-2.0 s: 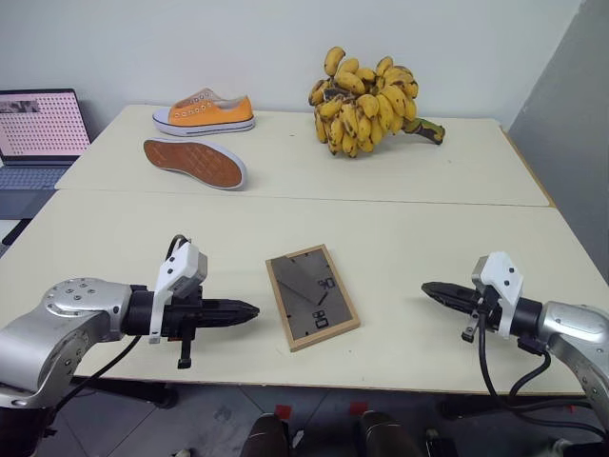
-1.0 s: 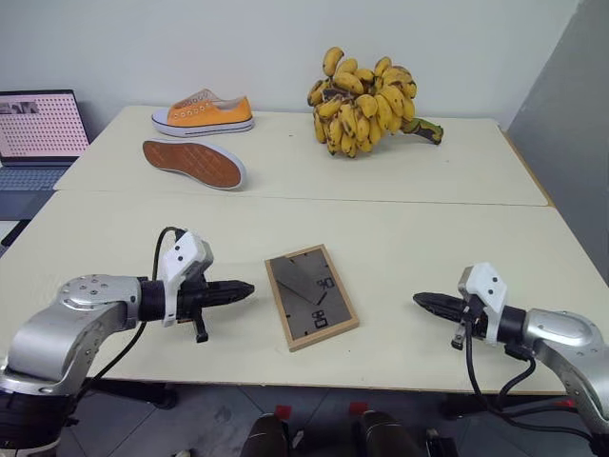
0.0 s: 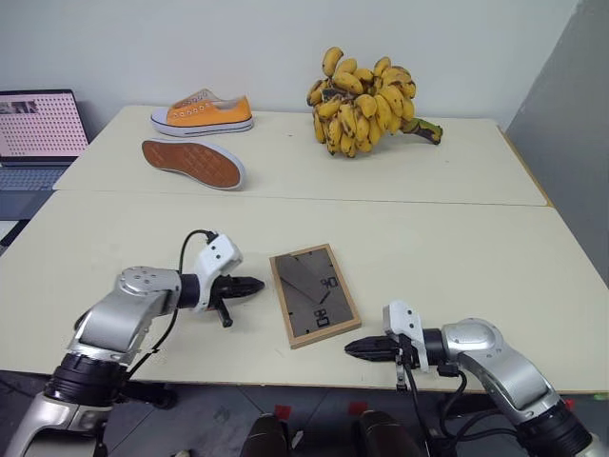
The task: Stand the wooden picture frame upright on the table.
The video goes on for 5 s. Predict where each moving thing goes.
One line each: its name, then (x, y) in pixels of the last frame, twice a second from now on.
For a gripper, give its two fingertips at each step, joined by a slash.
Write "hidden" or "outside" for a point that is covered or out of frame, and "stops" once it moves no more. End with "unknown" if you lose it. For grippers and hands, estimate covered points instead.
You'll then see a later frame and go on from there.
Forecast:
wooden picture frame: (315, 295) (335, 279) (340, 274) (341, 272) (341, 272) (336, 272) (330, 272) (326, 269) (324, 248) (317, 204) (344, 188)
left gripper: (265, 285)/(264, 283) (303, 266)/(302, 263) (292, 264)/(291, 262) (288, 268)/(285, 267) (298, 277)/(290, 278) (310, 286)/(301, 288) (318, 284)/(309, 287) (319, 278)/(312, 281) (315, 258)/(311, 261) (307, 220)/(304, 223) (326, 208)/(323, 211)
right gripper: (344, 350)/(345, 348) (332, 335)/(333, 332) (371, 345)/(372, 342) (406, 324)/(407, 321) (406, 281)/(408, 278) (389, 265)/(392, 262) (361, 265)/(363, 262) (355, 263)/(358, 260) (376, 256)/(378, 253) (427, 246)/(430, 243) (373, 175)/(402, 152)

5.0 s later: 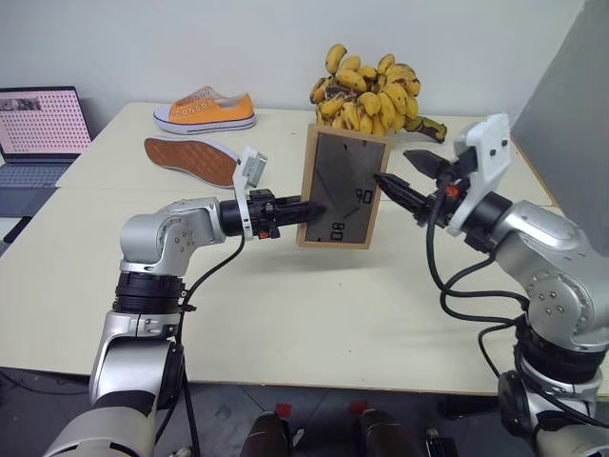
wooden picture frame: (344, 188) (361, 186) (359, 175) (347, 198) (332, 189) (348, 205) (351, 207) (357, 204) (359, 202) (358, 200) (339, 189)
left gripper: (326, 208)/(323, 211) (340, 208)/(336, 210) (342, 195)/(338, 198) (336, 197)/(332, 200) (321, 189)/(318, 192) (334, 195)/(330, 199) (337, 198)/(333, 202) (343, 194)/(339, 198) (342, 193)/(336, 200) (337, 185)/(323, 203) (243, 278)/(226, 254)
right gripper: (373, 175)/(402, 152) (339, 160)/(366, 140) (344, 161)/(372, 143) (400, 179)/(429, 156) (427, 211)/(465, 173) (411, 212)/(429, 176) (393, 209)/(410, 174) (388, 207)/(394, 177) (389, 197)/(392, 180) (388, 197)/(390, 180) (344, 223)/(354, 211)

